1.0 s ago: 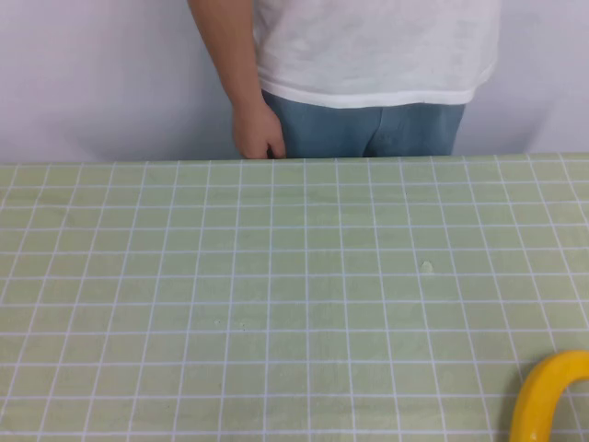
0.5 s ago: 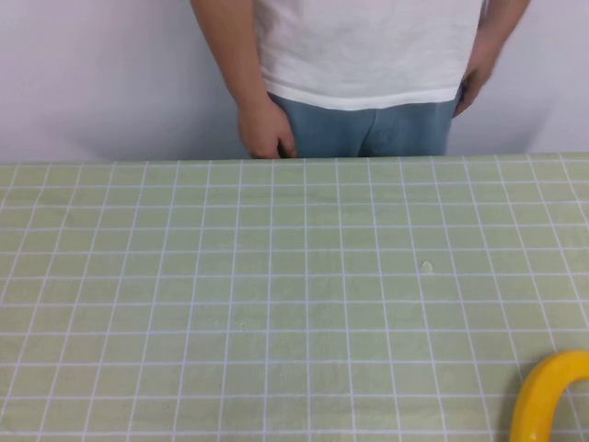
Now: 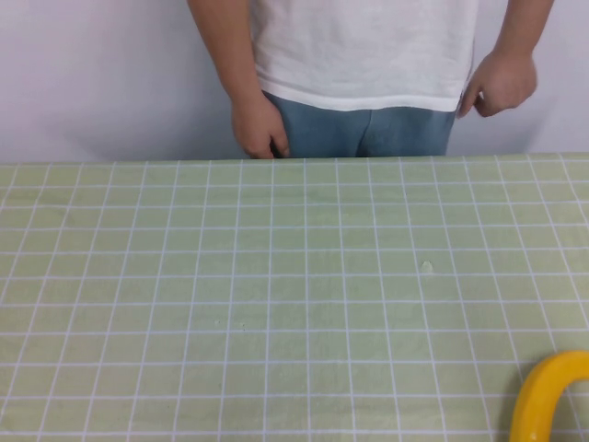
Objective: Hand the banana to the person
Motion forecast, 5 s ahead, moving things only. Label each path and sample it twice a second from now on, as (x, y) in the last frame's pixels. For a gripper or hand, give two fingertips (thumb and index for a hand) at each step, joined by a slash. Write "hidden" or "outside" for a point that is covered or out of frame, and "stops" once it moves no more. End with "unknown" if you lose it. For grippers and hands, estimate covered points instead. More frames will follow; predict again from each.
yellow banana: (545, 390) (545, 390) (545, 390) (545, 390) (545, 390) (545, 390) (545, 390) (545, 390) (553, 338) (564, 273) (493, 215)
black robot gripper: outside outside outside outside outside outside (540, 402)/(587, 413) (511, 419)/(561, 423) (517, 371)/(565, 376) (532, 307)/(577, 315) (464, 255)/(508, 262)
human hand on the left: (285, 154)/(271, 159) (286, 155)/(271, 160) (286, 156)/(271, 160) (286, 156)/(271, 160) (287, 156)/(272, 160) (287, 156)/(272, 160) (287, 155)/(273, 159) (284, 153)/(275, 158) (266, 172)/(289, 199) (244, 196)/(307, 250) (250, 189)/(321, 257)
human hand on the right: (459, 116)/(480, 104) (457, 108)/(458, 118) (456, 112)/(460, 122) (456, 110)/(459, 121) (457, 110)/(460, 121) (458, 110)/(462, 121) (460, 109)/(461, 120) (456, 112)/(458, 121) (461, 109)/(461, 120) (467, 104)/(465, 118) (469, 102)/(468, 116)

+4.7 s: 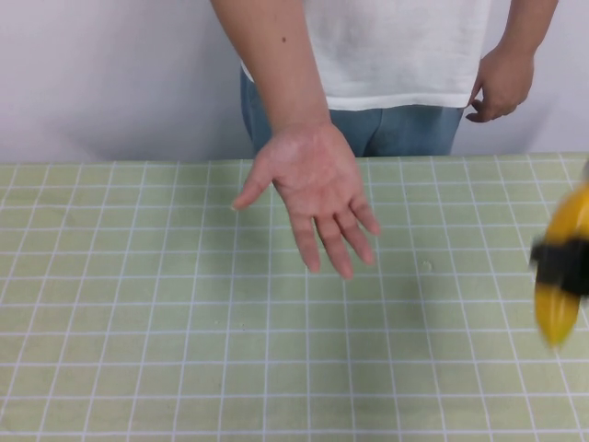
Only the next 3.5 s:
yellow banana: (568, 247) (443, 194) (343, 156) (340, 171) (315, 169) stops
black robot gripper: (537, 282)/(582, 291) (415, 238)/(459, 242) (316, 201)/(365, 201) (347, 204)/(411, 202) (509, 255)/(577, 252) outside outside outside
human hand on the left: (235, 205)/(314, 271) (260, 178)/(325, 247) (287, 161)/(338, 227) (312, 178)/(347, 216) (302, 176)/(314, 191) (299, 175)/(311, 189) (304, 177)/(316, 191) (304, 177)/(315, 191)

